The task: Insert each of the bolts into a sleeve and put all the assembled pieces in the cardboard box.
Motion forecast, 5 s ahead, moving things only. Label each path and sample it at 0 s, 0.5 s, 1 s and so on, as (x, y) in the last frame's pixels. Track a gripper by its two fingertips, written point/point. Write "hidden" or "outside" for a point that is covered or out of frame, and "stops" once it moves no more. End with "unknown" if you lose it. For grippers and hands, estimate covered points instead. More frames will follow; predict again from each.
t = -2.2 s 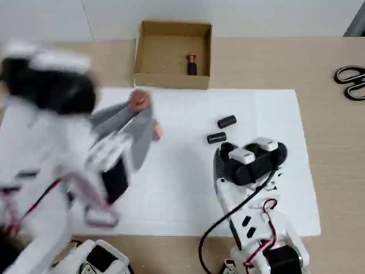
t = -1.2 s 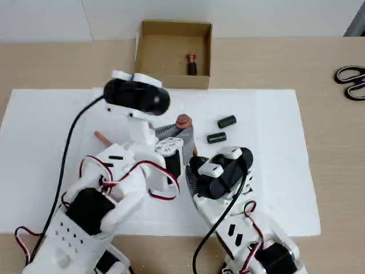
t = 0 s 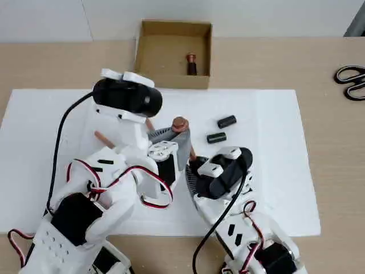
copper bolt: (186, 138) (188, 140) (188, 139) (189, 139) (192, 151) (192, 164) (195, 168) (212, 148) hidden hidden hidden
black sleeve: (197, 165) (198, 165) (198, 165) (198, 165) (197, 167) (195, 168) (196, 169) (213, 147) hidden hidden hidden
left gripper: (173, 127)/(189, 129) (177, 128)/(192, 130) (177, 127)/(192, 129) (177, 128)/(193, 130) (181, 141)/(196, 143) (183, 156)/(197, 159) (165, 157)/(195, 167) (122, 151)/(166, 156) (96, 148)/(137, 146) (88, 150)/(117, 146) (88, 150)/(117, 146)
right gripper: (188, 165)/(205, 160) (188, 166)/(205, 159) (188, 166)/(205, 159) (188, 167)/(205, 159) (188, 169)/(205, 160) (188, 170)/(203, 160) (188, 167)/(204, 160) (202, 142)/(221, 135) (201, 92)/(219, 87) (185, 35)/(198, 34) (180, 56)/(193, 54)

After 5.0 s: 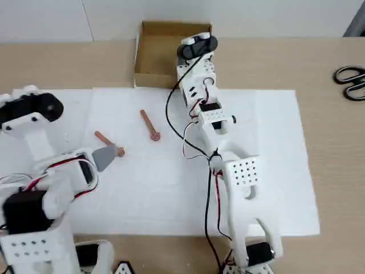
left gripper: (88, 150)/(117, 146) (62, 137)/(107, 130) (43, 132)/(100, 123) (52, 159)/(106, 151) (63, 168)/(112, 162) (75, 166)/(117, 160) (82, 164)/(120, 159) stops
right gripper: (180, 56)/(193, 54) (179, 46)/(199, 44) (186, 41)/(214, 38) (222, 52)/(261, 53) (235, 80)/(276, 81) (234, 121)/(269, 120) (234, 142)/(265, 140) (241, 122)/(271, 121) (248, 103)/(272, 101) (235, 118)/(251, 108) (222, 132)/(230, 114)

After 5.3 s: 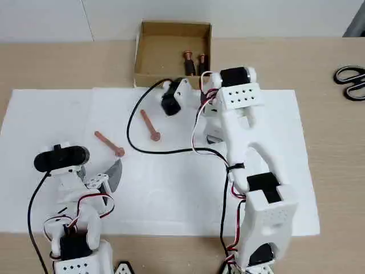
left gripper: (82, 164)/(120, 159) (82, 164)/(120, 159) (82, 164)/(120, 159) (80, 163)/(118, 158) (74, 162)/(113, 155) (62, 161)/(106, 151) (54, 156)/(101, 145) (50, 150)/(99, 141) (46, 143)/(97, 136) (54, 144)/(101, 138) (66, 146)/(107, 143)
right gripper: (214, 141)/(217, 118) (214, 142)/(216, 121) (213, 143)/(216, 123) (212, 136)/(216, 125) (208, 116)/(219, 122) (206, 116)/(219, 132) (206, 122)/(219, 140) (206, 123)/(219, 142) (206, 124)/(219, 144) (206, 127)/(216, 145) (205, 131)/(212, 147)

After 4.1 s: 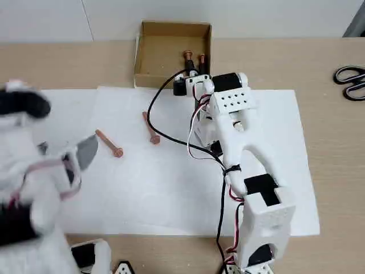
copper bolt: (151, 128) (151, 128) (151, 128) (151, 128) (151, 128) (151, 128) (151, 128) (151, 128) (149, 129) (147, 131) (140, 121)
left gripper: (46, 142)/(96, 135) (57, 144)/(102, 139) (66, 146)/(107, 143) (66, 146)/(107, 143) (67, 146)/(108, 144) (71, 148)/(110, 146) (88, 140)/(124, 142) (118, 127)/(150, 131) (136, 124)/(158, 127) (143, 127)/(153, 128) (137, 115)/(144, 120)
right gripper: (206, 124)/(219, 144) (206, 128)/(215, 146) (205, 132)/(212, 147) (206, 133)/(212, 146) (210, 130)/(215, 141) (221, 115)/(228, 125) (228, 111)/(235, 121) (229, 115)/(237, 125) (229, 116)/(237, 127) (229, 116)/(237, 127) (231, 115)/(241, 125)

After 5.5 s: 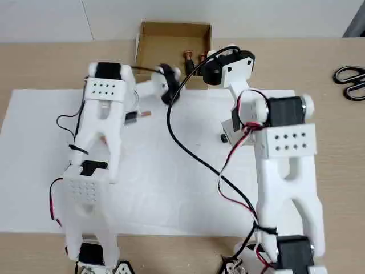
copper bolt: (132, 116) (148, 124) (149, 128) (149, 128) (150, 131) (150, 133) (147, 127) (140, 112) (148, 114) (158, 114) (181, 111)
left gripper: (127, 111)/(128, 120) (137, 121)/(138, 130) (137, 112)/(149, 124) (135, 130)/(140, 120) (136, 132)/(142, 123) (138, 133)/(144, 126) (136, 125)/(143, 119) (132, 107)/(140, 102) (141, 103)/(152, 101) (152, 99)/(165, 100) (174, 98)/(188, 99)
right gripper: (238, 112)/(250, 118) (240, 113)/(252, 119) (240, 113)/(252, 119) (240, 113)/(252, 119) (240, 113)/(252, 119) (240, 113)/(252, 119) (240, 113)/(252, 119) (239, 118)/(252, 123) (235, 143)/(251, 144) (220, 161)/(237, 158) (205, 159)/(221, 155)

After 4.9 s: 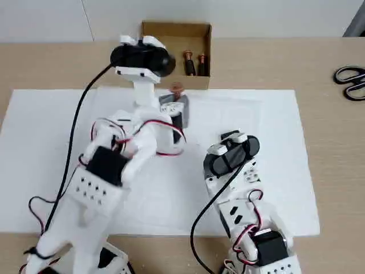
copper bolt: (179, 107) (190, 124) (198, 132) (200, 139) (204, 153) (204, 160) (205, 165) (227, 150) hidden hidden hidden
left gripper: (172, 95)/(186, 95) (184, 112)/(197, 112) (193, 119)/(206, 120) (194, 127)/(208, 128) (197, 142)/(210, 144) (196, 150)/(210, 153) (179, 142)/(209, 159) (123, 143)/(168, 140) (106, 150)/(149, 146) (107, 152)/(149, 150) (107, 152)/(149, 150)
right gripper: (206, 159)/(222, 155) (200, 160)/(216, 155) (199, 162)/(215, 157) (199, 163)/(214, 158) (200, 163)/(215, 158) (198, 163)/(214, 158) (198, 163)/(214, 158) (217, 148)/(233, 145) (208, 58)/(223, 55) (184, 34)/(198, 31) (168, 52)/(181, 49)

